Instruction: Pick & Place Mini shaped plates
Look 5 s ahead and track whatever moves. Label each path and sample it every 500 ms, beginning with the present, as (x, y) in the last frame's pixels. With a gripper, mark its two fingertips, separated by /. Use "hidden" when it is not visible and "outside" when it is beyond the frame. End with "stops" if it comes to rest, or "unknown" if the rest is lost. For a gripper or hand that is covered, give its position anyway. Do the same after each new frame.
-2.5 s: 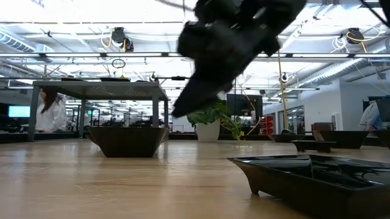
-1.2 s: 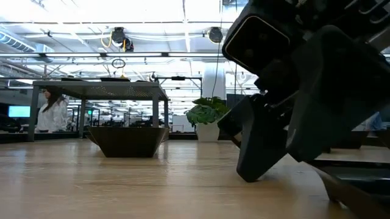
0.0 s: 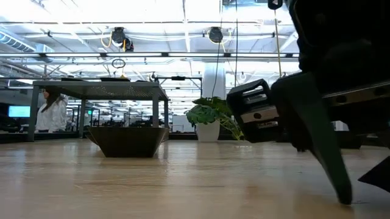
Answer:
black footed square plate: (389, 181) (362, 179) (247, 170) (166, 132) (133, 127) (132, 145) (131, 154) stops
robot's right gripper: (369, 148)/(310, 150) (321, 137)/(314, 137) (197, 86)/(197, 86) (162, 106)/(162, 106) (167, 108)/(166, 108) (162, 104)/(161, 106) (206, 84)/(200, 89) (284, 106)/(279, 106) (295, 122)/(289, 120) (300, 137)/(294, 133) (283, 129)/(280, 128)

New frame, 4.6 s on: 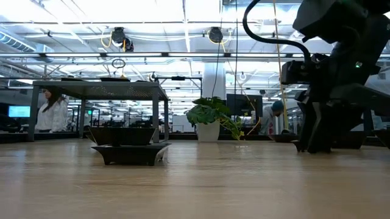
black footed square plate: (131, 154) (131, 154) (131, 154) (131, 154) (131, 154) (131, 154) (131, 154) (131, 154) (129, 155) (108, 156) (108, 156)
black footed square plate: (313, 146) (305, 147) (305, 147) (311, 146) (307, 147) (303, 146) (270, 146) (229, 146) (185, 147) (182, 150) (182, 150)
robot's right gripper: (299, 137)/(293, 133) (277, 125)/(275, 125) (278, 121)/(275, 121) (299, 132)/(291, 128) (295, 130)/(288, 126) (301, 134)/(296, 129) (298, 131)/(297, 130) (252, 118)/(252, 118) (199, 133)/(199, 133) (180, 120)/(176, 116) (242, 105)/(236, 102)

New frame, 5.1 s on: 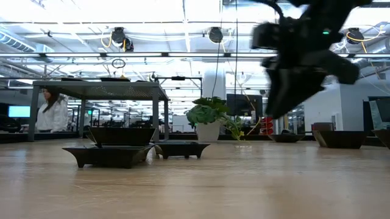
deep black square dish: (341, 139) (341, 139) (341, 139) (331, 139) (284, 137) (230, 134) (191, 134) (182, 138) stops
robot's left gripper: outside outside outside outside outside outside outside outside outside outside (126, 5)/outside
robot's right gripper: (263, 105)/(257, 102) (325, 116)/(319, 111) (333, 124)/(327, 116) (319, 131)/(317, 129) (274, 116)/(274, 116) (219, 124)/(219, 124) (181, 117)/(181, 117) (175, 111)/(176, 108) (211, 40)/(209, 43) (268, 33)/(265, 39) (285, 41)/(281, 46)

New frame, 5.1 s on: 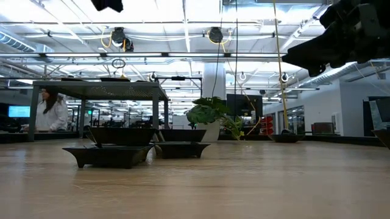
deep black square dish: (122, 141) (122, 141) (122, 141) (122, 141) (120, 138) (116, 134) (116, 118) (130, 55) (134, 28) (119, 59) (113, 69)
robot's left gripper: (124, 11)/(121, 3) (114, 46)/(107, 41) (132, 70)/(128, 61) (139, 118)/(140, 116) (134, 133)/(136, 138) (135, 142)/(136, 146) (126, 130)/(126, 130) (149, 38)/(149, 38) (146, 22)/(146, 22) (124, 60)/(124, 60) (119, 70)/(119, 70)
robot's right gripper: (285, 42)/(281, 48) (285, 42)/(281, 49) (285, 44)/(282, 50) (285, 44)/(282, 51) (285, 44)/(282, 51) (286, 47)/(282, 53) (293, 72)/(289, 76) (296, 83)/(292, 85) stops

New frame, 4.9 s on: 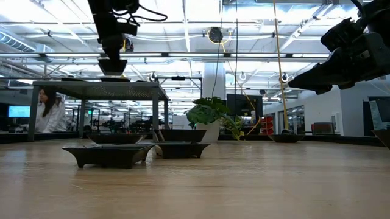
deep black square dish: (113, 68) (115, 75) (115, 77) (115, 80) stops
shallow black rounded dish: (116, 141) (116, 141) (116, 141) (116, 141) (116, 141) (116, 141) (116, 141) (118, 140) (121, 138) (125, 137) (143, 92)
robot's left gripper: (119, 68)/(119, 68) (121, 77)/(121, 77) (121, 76)/(121, 77) (120, 75)/(122, 76) (129, 67)/(131, 67) (123, 77)/(123, 73) (126, 109)/(122, 108) (114, 135)/(110, 137) (115, 148)/(111, 152) (122, 143)/(122, 143) (139, 95)/(139, 95)

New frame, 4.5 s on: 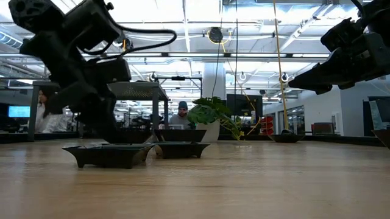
shallow black rounded dish: (125, 137) (143, 92) (139, 54) (104, 52) (79, 68) (76, 75) (77, 77) (76, 79) stops
robot's left gripper: (122, 143)/(122, 143) (139, 95)/(139, 95) (149, 48)/(149, 48) (108, 52)/(109, 52) (87, 70)/(87, 70) (84, 77)/(85, 77) (82, 75)/(87, 79) (91, 69)/(95, 74) (123, 65)/(126, 64) (151, 84)/(149, 83) (176, 98)/(176, 98)

